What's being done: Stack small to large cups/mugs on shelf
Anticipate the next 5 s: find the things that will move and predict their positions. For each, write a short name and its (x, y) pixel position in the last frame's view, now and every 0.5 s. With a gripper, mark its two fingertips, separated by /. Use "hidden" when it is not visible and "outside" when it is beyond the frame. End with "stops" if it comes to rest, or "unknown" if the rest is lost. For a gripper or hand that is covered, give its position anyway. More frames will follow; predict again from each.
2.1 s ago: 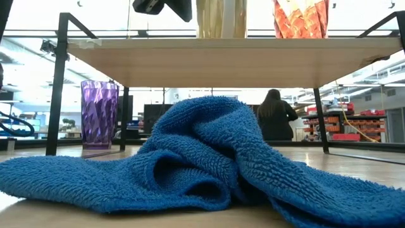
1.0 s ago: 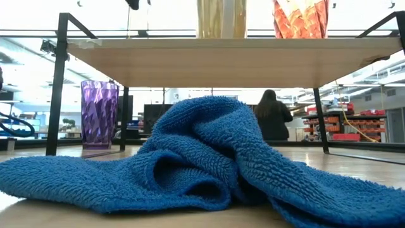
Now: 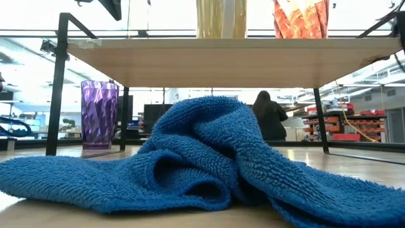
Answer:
purple textured plastic cup: (99, 115) (99, 115) (99, 115) (99, 115) (99, 115) (99, 115) (99, 115) (99, 115) (99, 115) (100, 114) (107, 100)
robot's left gripper: (117, 21)/(119, 20) (117, 22)/(119, 21) (117, 22)/(119, 21) (117, 22)/(120, 21) (116, 22)/(120, 21) (114, 26)/(118, 24) (93, 59)/(97, 58) (93, 77)/(100, 76) (82, 94)/(92, 92) (84, 96)/(89, 96) (90, 92)/(90, 92)

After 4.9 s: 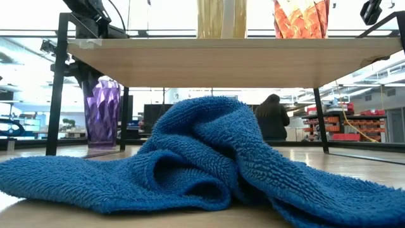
purple textured plastic cup: (103, 113) (123, 48) (158, 10) (168, 1) (144, 7) (136, 12) (139, 12) (145, 12) stops
robot's left gripper: (89, 96)/(89, 96) (102, 44)/(103, 44) outside outside outside (117, 8)/(117, 8) (118, 8)/(118, 8) (125, 6)/(125, 6) (125, 5)/(125, 5) (128, 4)/(130, 2) (128, 4)/(131, 1)

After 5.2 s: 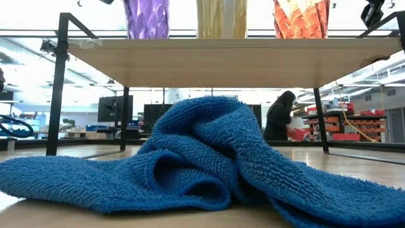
purple textured plastic cup: (147, 11) (152, 10) (156, 10) stops
robot's left gripper: (127, 5)/(131, 0) outside outside outside outside outside outside outside outside outside outside

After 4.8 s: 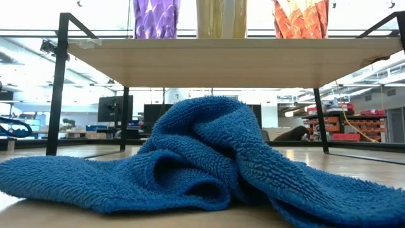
robot's left gripper: outside outside outside outside outside outside (82, 10)/(84, 6) (80, 11)/(83, 7) (80, 14)/(83, 11) (90, 26)/(94, 23) (97, 34)/(100, 31)

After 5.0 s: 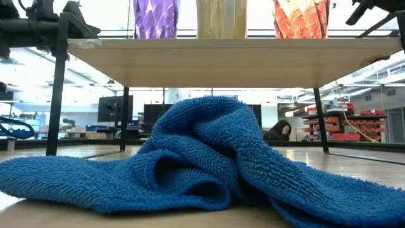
robot's left gripper: (97, 34)/(100, 31) (101, 45)/(104, 42) (101, 46)/(104, 43) (103, 53)/(106, 50) (104, 65)/(107, 62) (103, 76)/(107, 74) stops
robot's right gripper: outside outside outside (325, 3)/(325, 4) (315, 27)/(314, 28) (312, 46)/(311, 47) (310, 56)/(309, 56) (308, 59)/(308, 60) stops

